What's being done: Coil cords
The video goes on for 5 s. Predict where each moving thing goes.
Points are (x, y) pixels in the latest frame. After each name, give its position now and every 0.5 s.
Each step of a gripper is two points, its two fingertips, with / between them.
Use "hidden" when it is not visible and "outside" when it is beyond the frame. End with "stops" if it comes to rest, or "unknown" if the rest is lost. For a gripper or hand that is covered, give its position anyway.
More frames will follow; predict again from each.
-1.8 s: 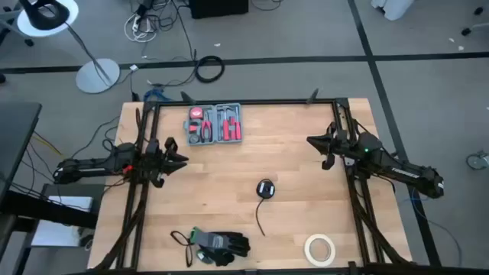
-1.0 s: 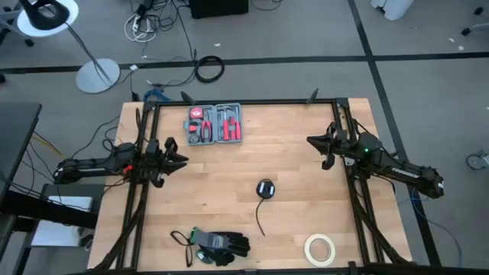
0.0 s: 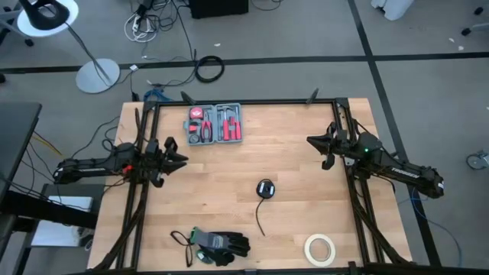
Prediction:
robot's left gripper: (189, 160)/(187, 164) (189, 160)/(187, 164) (189, 160)/(187, 164) (190, 156)/(188, 160) (191, 152)/(191, 155) (204, 147)/(204, 151) (229, 150)/(230, 155) (243, 164)/(243, 169) (251, 175)/(249, 180) (252, 182)/(250, 187) (256, 183)/(254, 186)
robot's right gripper: (307, 139)/(307, 138) (307, 139)/(307, 138) (307, 139)/(307, 138) (308, 138)/(308, 137) (307, 142)/(307, 141) (305, 145)/(304, 144) (293, 158)/(293, 157) (292, 176)/(292, 175) (290, 180)/(290, 179) (289, 189)/(289, 185) (286, 193)/(288, 189)

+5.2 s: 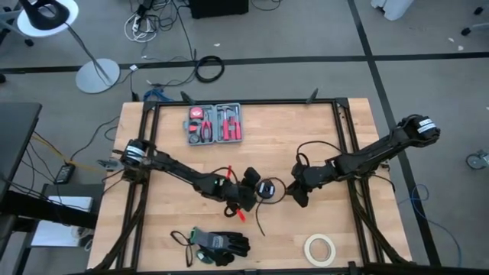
black round device with cord: (264, 194) (264, 194) (265, 195) (266, 195) (266, 195) (267, 195) (267, 192) (265, 187) (263, 181) (261, 176) (267, 185)
robot's left gripper: (258, 187)/(256, 190) (259, 187)/(257, 190) (262, 186)/(259, 189) (263, 185)/(261, 188) (266, 188)/(263, 191) (265, 189)/(265, 189) (264, 191)/(264, 191) (262, 177)/(262, 177) (257, 168)/(257, 168) (254, 171)/(254, 171) (263, 180)/(263, 180)
robot's right gripper: (286, 193)/(287, 189) (282, 197)/(283, 193) (278, 199)/(279, 196) (276, 199)/(277, 195) (275, 198)/(276, 194) (276, 199)/(277, 195) (281, 194)/(282, 191) (281, 185)/(282, 181) (277, 180)/(277, 176) (276, 174)/(277, 170) (278, 172)/(278, 167)

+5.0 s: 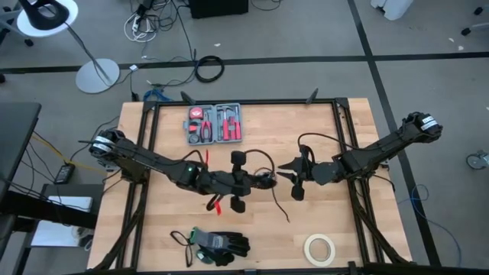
black round device with cord: (267, 185) (278, 205) (270, 201) (263, 187) (263, 182) (262, 178) (259, 171) (259, 168) (259, 168) (259, 166) (258, 163)
robot's left gripper: (263, 180)/(263, 180) (269, 201)/(269, 201) (262, 202)/(262, 202) (257, 180)/(257, 180) (258, 178)/(258, 178) (257, 174)/(257, 174) (253, 164)/(253, 164) (254, 164)/(254, 164) (253, 164)/(253, 164) (253, 161)/(253, 161) (252, 159)/(252, 159)
robot's right gripper: (278, 172)/(278, 167) (278, 171)/(279, 166) (272, 167)/(273, 162) (273, 174)/(273, 169) (273, 181)/(273, 177) (274, 186)/(274, 182) (268, 187)/(268, 183) (261, 188)/(262, 184) (258, 187)/(259, 181) (257, 184)/(258, 178) (256, 183)/(256, 177)

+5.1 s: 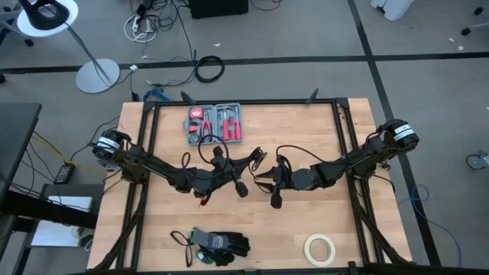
black round device with cord: (258, 163) (258, 163) (258, 164) (260, 164) (261, 163) (258, 168) (257, 172) (256, 177) stops
robot's left gripper: (251, 159)/(251, 159) (251, 160)/(251, 160) (251, 161)/(251, 161) (250, 161)/(250, 161) (250, 162)/(250, 162) (246, 163)/(246, 163) (245, 165)/(245, 165) (250, 173)/(250, 173) (252, 175)/(252, 175) stops
robot's right gripper: (256, 182)/(256, 177) (256, 179)/(256, 179) (258, 179)/(258, 179) (266, 173)/(266, 173) (278, 167)/(278, 167) (279, 192)/(279, 187) (275, 181)/(275, 175) (268, 181)/(268, 174) (265, 181)/(265, 174) (265, 180)/(265, 173) (265, 177)/(265, 176)

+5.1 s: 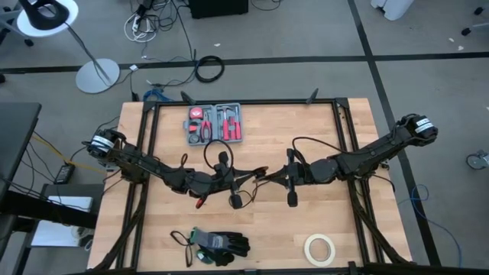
black round device with cord: (258, 178) (259, 178) (262, 177) (265, 175) (265, 180) (265, 190) (261, 193) (257, 192) stops
robot's left gripper: (254, 173)/(255, 175) (253, 173)/(254, 177) (250, 173)/(251, 177) (250, 173)/(251, 177) (252, 177)/(253, 181) (253, 177)/(254, 182) (253, 176)/(254, 180) (253, 179)/(254, 183) (253, 179)/(254, 184) stops
robot's right gripper: (265, 176)/(265, 176) (266, 176)/(266, 176) (270, 172)/(270, 172) (275, 176)/(275, 176) (274, 182)/(274, 182) (274, 190)/(274, 190) (271, 191)/(271, 191) (264, 190)/(264, 190) stops

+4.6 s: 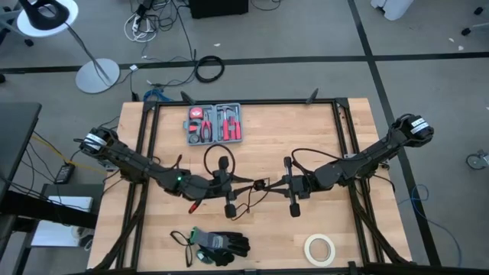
black round device with cord: (256, 190) (255, 190) (255, 190) (256, 189) (256, 184) (257, 176) (258, 171) (257, 171) (255, 173) stops
robot's left gripper: (253, 181)/(254, 187) (253, 181)/(254, 187) (254, 183)/(254, 185) (253, 181)/(253, 181) (252, 177)/(252, 177) (253, 167)/(253, 167) (253, 165)/(253, 165) (253, 164)/(253, 164) (251, 167)/(251, 167) (246, 165)/(246, 165) (244, 168)/(244, 168)
robot's right gripper: (264, 188)/(264, 188) (264, 190)/(264, 190) (263, 190)/(263, 190) (264, 190)/(264, 185) (276, 185)/(276, 176) (264, 192)/(264, 184) (257, 193)/(257, 186) (248, 197)/(248, 190) (249, 194)/(249, 194) (252, 196)/(252, 196) (271, 175)/(271, 174)

